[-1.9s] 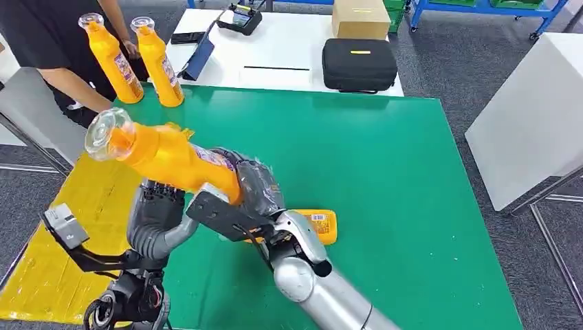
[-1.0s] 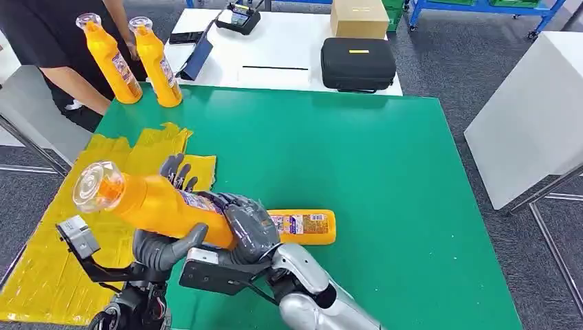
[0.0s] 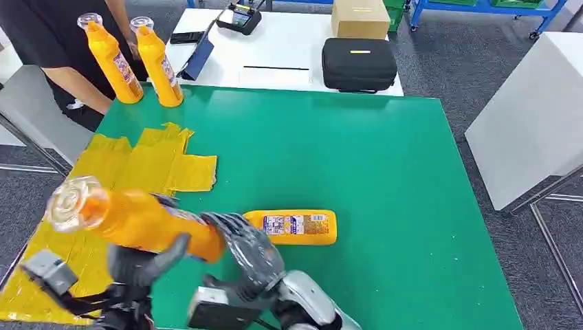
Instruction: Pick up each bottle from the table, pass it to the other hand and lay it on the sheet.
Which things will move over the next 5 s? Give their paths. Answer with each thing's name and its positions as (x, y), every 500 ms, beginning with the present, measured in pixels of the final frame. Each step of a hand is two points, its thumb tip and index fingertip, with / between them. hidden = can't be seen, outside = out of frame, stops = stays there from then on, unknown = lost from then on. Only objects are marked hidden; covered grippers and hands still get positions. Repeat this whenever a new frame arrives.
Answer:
orange detergent bottle: (141, 223) (85, 229) (99, 232) (139, 245) (146, 238) (139, 213) (130, 190) (116, 171) (98, 135) (112, 89) (126, 81)
left robot hand: (186, 236)/(173, 201) (135, 228)/(96, 206) (133, 238)/(107, 208) (157, 255)/(153, 222) (161, 249)/(149, 219) (155, 231)/(124, 200) (155, 216)/(108, 184) (171, 216)/(133, 184) (151, 214)/(153, 187) (131, 215)/(162, 187) (158, 204)/(165, 178)
right robot hand: (207, 279)/(201, 216) (245, 278)/(263, 202) (286, 271)/(300, 193) (300, 269)/(304, 192) (296, 268)/(301, 191) (295, 265)/(301, 189) (292, 260)/(301, 186) (288, 254)/(300, 181) (286, 253)/(296, 184) (287, 256)/(288, 197) (288, 253)/(281, 199)
human hand on the left: outside outside outside outside outside outside outside outside (87, 122)/(87, 138) (105, 97)/(126, 115) (120, 95)/(140, 110)

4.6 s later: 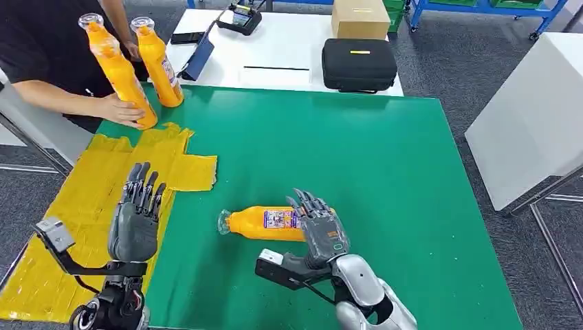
orange detergent bottle: (280, 223) (280, 223) (280, 223) (280, 222) (279, 211) (278, 209) (269, 203) (250, 180) (264, 174) (245, 178) (225, 186)
left robot hand: (144, 216)/(164, 184) (161, 201)/(166, 176) (168, 201)/(165, 174) (157, 192)/(153, 170) (157, 188)/(153, 166) (159, 186)/(155, 165) (159, 191)/(155, 170) (157, 206)/(154, 183) (166, 214)/(166, 188) (180, 216)/(181, 186) (194, 212)/(193, 182)
right robot hand: (287, 255)/(287, 198) (289, 253)/(280, 199) (291, 252)/(281, 199) (293, 242)/(293, 195) (299, 229)/(297, 192) (298, 227)/(296, 192) (286, 226)/(289, 192) (262, 226)/(278, 184) (266, 224)/(292, 179) (252, 226)/(273, 180) (239, 230)/(254, 183)
human hand on the left: (120, 94)/(144, 111) (119, 95)/(138, 110) (106, 102)/(108, 111) outside outside outside outside outside outside outside outside

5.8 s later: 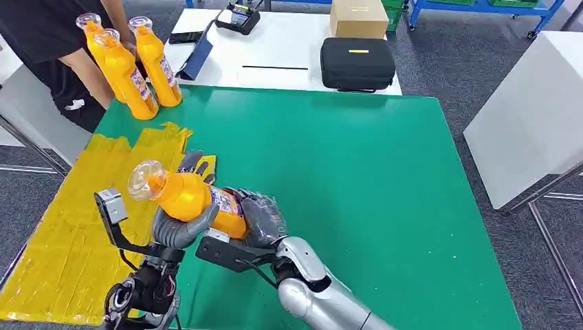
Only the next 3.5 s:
orange detergent bottle: (194, 201) (192, 201) (178, 204) (127, 215) (100, 236) (118, 255) (147, 259) (154, 256)
left robot hand: (216, 206)/(212, 176) (215, 207)/(210, 178) (198, 205)/(193, 181) (154, 211)/(130, 196) (137, 237)/(113, 210) (153, 266)/(144, 220) (180, 276)/(169, 222) (192, 272)/(180, 217)
right robot hand: (219, 237)/(224, 189) (217, 238)/(222, 189) (222, 251)/(233, 190) (271, 246)/(293, 175) (323, 240)/(343, 167) (345, 245)/(357, 169) (342, 251)/(353, 173) (340, 254)/(350, 176)
human hand on the left: outside outside outside outside outside outside (104, 101)/(110, 114) (91, 112)/(97, 128)

